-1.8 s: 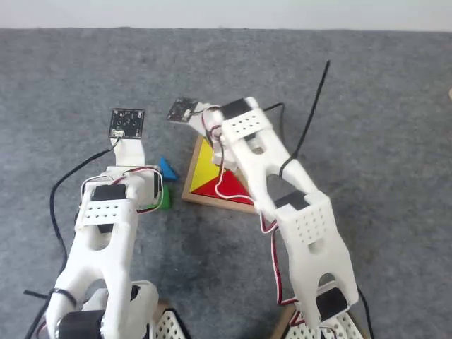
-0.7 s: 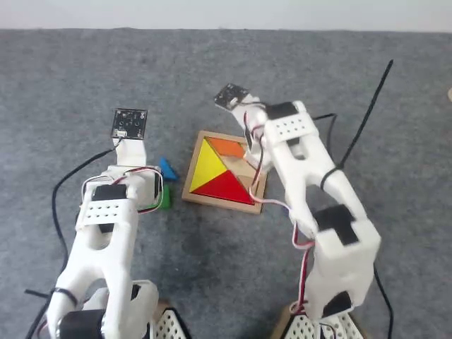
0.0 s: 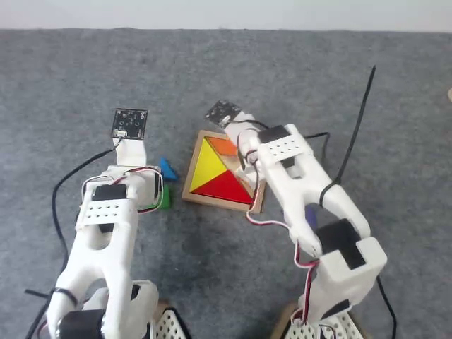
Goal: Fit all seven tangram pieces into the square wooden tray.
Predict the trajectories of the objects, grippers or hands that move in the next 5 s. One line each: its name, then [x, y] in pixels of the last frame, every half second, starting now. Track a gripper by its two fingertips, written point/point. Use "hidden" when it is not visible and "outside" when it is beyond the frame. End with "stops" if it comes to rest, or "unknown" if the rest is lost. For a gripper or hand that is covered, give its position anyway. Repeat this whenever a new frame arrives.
square wooden tray: [228, 172] [228, 172] [228, 172] [228, 172] [228, 172] [228, 172] [228, 172] [218, 167] stops
large yellow triangle: [207, 167] [207, 167] [207, 167] [207, 167] [207, 167] [207, 167] [207, 167] [197, 160] stops
large red triangle: [224, 189] [224, 189] [224, 189] [224, 189] [224, 189] [224, 189] [224, 189] [211, 184] stops
orange parallelogram: [227, 148] [227, 148] [227, 148] [227, 148] [227, 148] [227, 148] [227, 148] [218, 143] stops
small tan triangle: [235, 164] [234, 163] [234, 163] [234, 163] [234, 163] [234, 163] [234, 163] [223, 159] hidden hidden hidden
right gripper: [244, 177]/[251, 170] [244, 182]/[250, 176] [252, 167]/[258, 161] [244, 168]/[250, 161] [242, 169]/[248, 162] [249, 171]/[256, 164] [257, 172]/[263, 166] [239, 174]/[245, 168] [223, 169]/[230, 165] [221, 166]/[228, 162] [220, 166]/[228, 162]

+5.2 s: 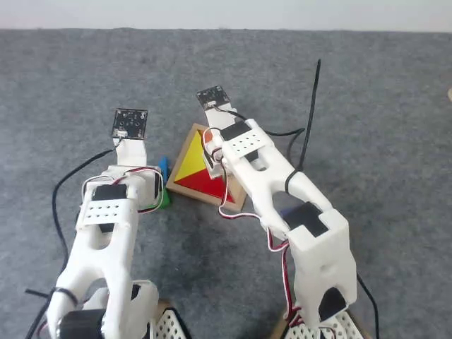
left gripper: [145, 188]/[158, 186] [145, 188]/[158, 186] [145, 188]/[158, 186] [145, 188]/[158, 187] [146, 189]/[160, 188] [148, 189]/[161, 190] [149, 190]/[162, 191] [149, 190]/[162, 191] [149, 190]/[162, 191] [121, 184]/[137, 181] [96, 166]/[121, 162]
right gripper: [220, 166]/[228, 162] [223, 165]/[231, 162] [233, 146]/[240, 143] [234, 148]/[241, 146] [233, 149]/[241, 146] [232, 149]/[240, 146] [232, 151]/[240, 147] [236, 157]/[244, 153] [228, 157]/[235, 153] [234, 151]/[242, 146] [285, 178]/[293, 175]

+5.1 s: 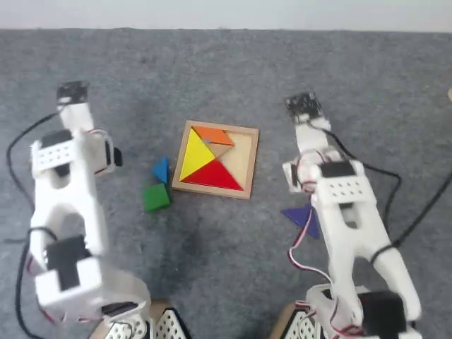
green square: [156, 197] [156, 197] [156, 197] [156, 197] [156, 197] [156, 196] [156, 195] [157, 194] [158, 192] [159, 190] [160, 184]
left gripper: [92, 162]/[119, 158] [131, 177]/[152, 196] [137, 178]/[155, 199] [143, 180]/[158, 202] [145, 182]/[160, 203] [146, 183]/[160, 204] [146, 184]/[160, 205] [146, 185]/[161, 206] [147, 186]/[161, 207] [148, 185]/[162, 207] [150, 179]/[163, 202]
right gripper: [297, 185]/[306, 182] [327, 203]/[335, 201] stops

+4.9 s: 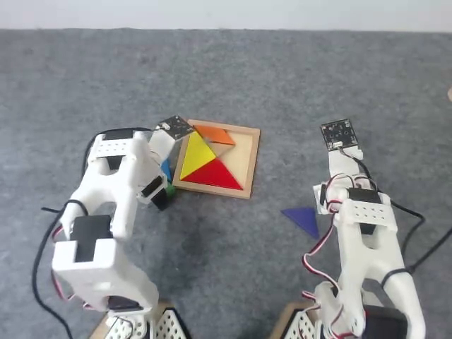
green square: [160, 189] [160, 165] [231, 154] [234, 157] [236, 160] [235, 159] [232, 158] [230, 154] stops
left gripper: [150, 183]/[164, 206] [147, 162]/[162, 184] [220, 152]/[234, 173] [224, 152]/[237, 172] [228, 151]/[240, 170] [227, 149]/[240, 166] [216, 148]/[229, 165] [175, 144]/[192, 153] [147, 150]/[168, 154] [146, 157]/[172, 159] [146, 163]/[173, 165]

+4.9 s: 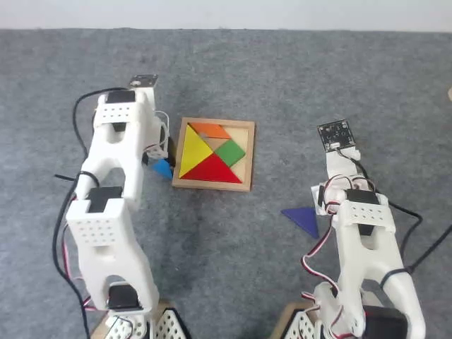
small blue triangle: [163, 167] [162, 170] [162, 172] [162, 172] [162, 172] [162, 175] [163, 164] [206, 149] [226, 148] [230, 158] [234, 166]
left gripper: [145, 162]/[173, 163] [148, 167]/[174, 172] [149, 166]/[174, 170] [158, 157]/[179, 160] [150, 169]/[173, 172] [152, 172]/[173, 175] [154, 161]/[174, 163] [197, 146]/[217, 149] [217, 146]/[237, 149] [222, 155]/[242, 159] [225, 163]/[245, 167]

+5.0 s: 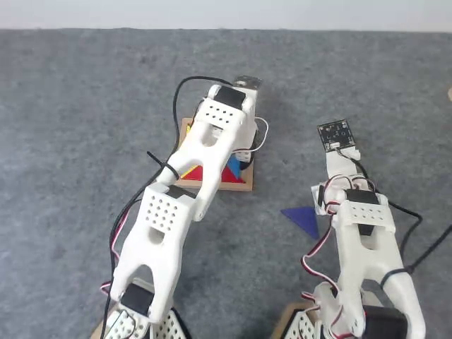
square wooden tray: [215, 154] [215, 154] [232, 160] stops
large yellow triangle: [194, 152] [194, 152] [210, 158] [210, 158] hidden hidden hidden hidden [210, 158] stops
large red triangle: [213, 172] [213, 172] [231, 177] stops
orange parallelogram: hidden [211, 131] hidden [227, 136] hidden [227, 136] stops
small blue triangle: [234, 166] [239, 168] [257, 176] stops
left gripper: [225, 163]/[245, 167] [231, 165]/[250, 169] [240, 165]/[266, 172] [245, 150]/[269, 156] [247, 162]/[266, 169] [240, 164]/[254, 172] [239, 165]/[251, 173] [241, 165]/[253, 172] [190, 153]/[205, 156] [173, 156]/[189, 158] [170, 162]/[186, 164]
right gripper: [322, 203]/[331, 202] [322, 203]/[331, 202] [322, 203]/[331, 202] [322, 203]/[331, 202] [322, 203]/[331, 202] [322, 203]/[331, 202] [322, 203]/[331, 202] [322, 203]/[331, 202] [327, 202]/[335, 200] [311, 206]/[319, 202] [294, 211]/[302, 204]

